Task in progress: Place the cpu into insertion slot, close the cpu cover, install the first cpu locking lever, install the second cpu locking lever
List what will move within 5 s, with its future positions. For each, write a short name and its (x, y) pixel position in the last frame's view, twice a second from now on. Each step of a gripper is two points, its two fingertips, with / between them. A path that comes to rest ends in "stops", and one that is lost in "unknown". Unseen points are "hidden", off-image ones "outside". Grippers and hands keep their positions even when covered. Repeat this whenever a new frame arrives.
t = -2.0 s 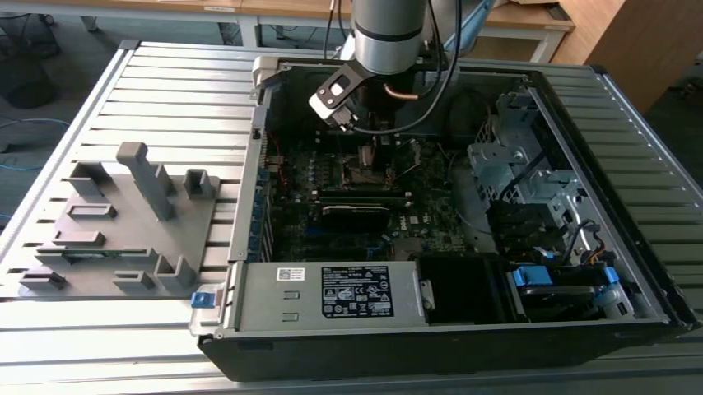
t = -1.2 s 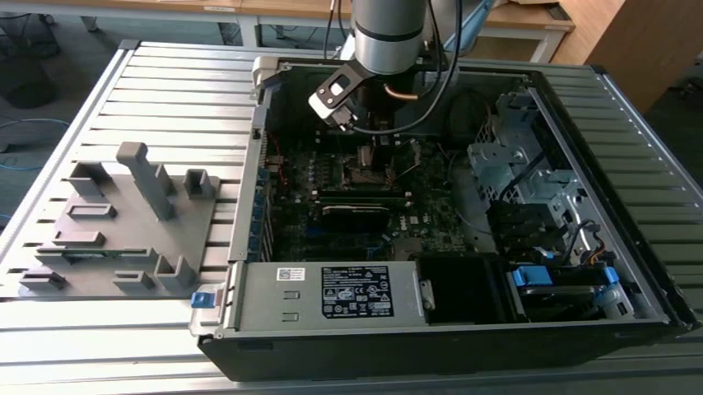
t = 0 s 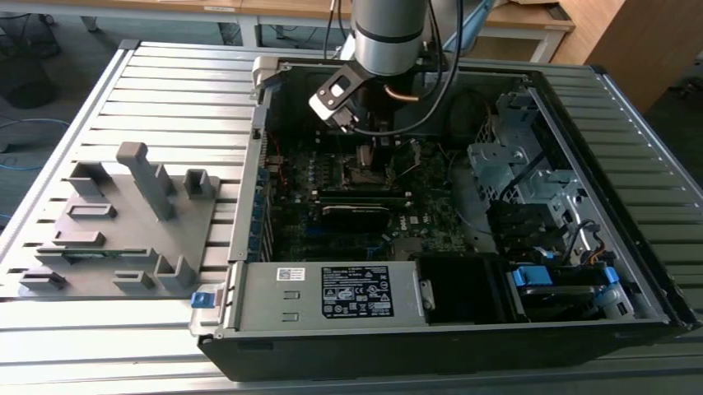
gripper: (378, 170)/(376, 149) (378, 171)/(375, 150) (378, 174)/(375, 153) (377, 176)/(374, 155) (376, 176)/(374, 155) (374, 177)/(372, 156) (373, 179)/(370, 159) stops

